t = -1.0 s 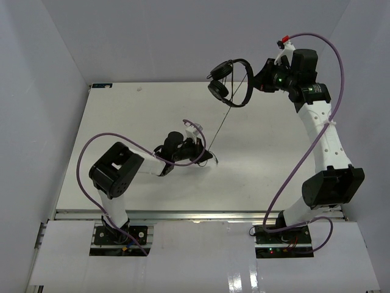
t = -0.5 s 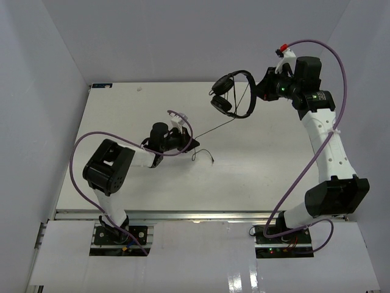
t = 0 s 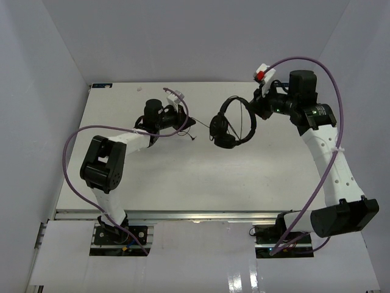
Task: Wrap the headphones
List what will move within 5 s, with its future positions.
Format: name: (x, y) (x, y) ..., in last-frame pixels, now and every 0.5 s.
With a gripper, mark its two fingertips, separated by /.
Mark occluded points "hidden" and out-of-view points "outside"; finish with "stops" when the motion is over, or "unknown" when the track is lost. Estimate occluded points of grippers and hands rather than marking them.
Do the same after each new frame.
black wired headphones: (232, 123) (226, 147) (221, 141) (217, 120) (217, 116) (216, 111) (213, 106) (214, 107) (214, 110) (214, 113) (212, 129)
robot's left gripper: (195, 121)/(195, 121) (193, 120)/(193, 120) (191, 117)/(191, 117) (197, 115)/(197, 115) (220, 134)/(220, 134) (217, 140)/(219, 140) (214, 147)/(217, 148) (211, 148)/(215, 149) (212, 146)/(215, 147) (204, 142)/(205, 143) (202, 143)/(202, 143)
robot's right gripper: (246, 106)/(246, 106) (229, 133)/(229, 133) (234, 123)/(235, 123) (235, 105)/(235, 105) (234, 104)/(234, 104) (233, 103)/(233, 103) (231, 101)/(231, 101) (232, 102)/(232, 102) (230, 101)/(230, 101) (229, 106)/(229, 106) (232, 123)/(232, 123)

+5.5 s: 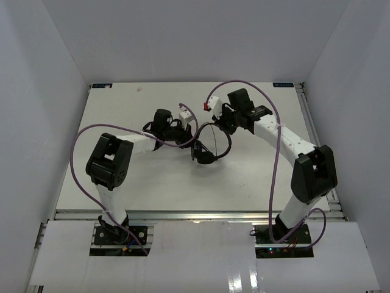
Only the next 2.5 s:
robot's left gripper: (197, 143)/(197, 143) (189, 136)/(190, 137) (180, 135)/(184, 138) (171, 129)/(181, 133) (161, 118)/(176, 125) (154, 133)/(168, 140)
robot's right gripper: (220, 128)/(220, 128) (216, 133)/(216, 133) (215, 131)/(215, 131) (214, 130)/(214, 129) (212, 135)/(218, 125) (243, 125)/(262, 114)

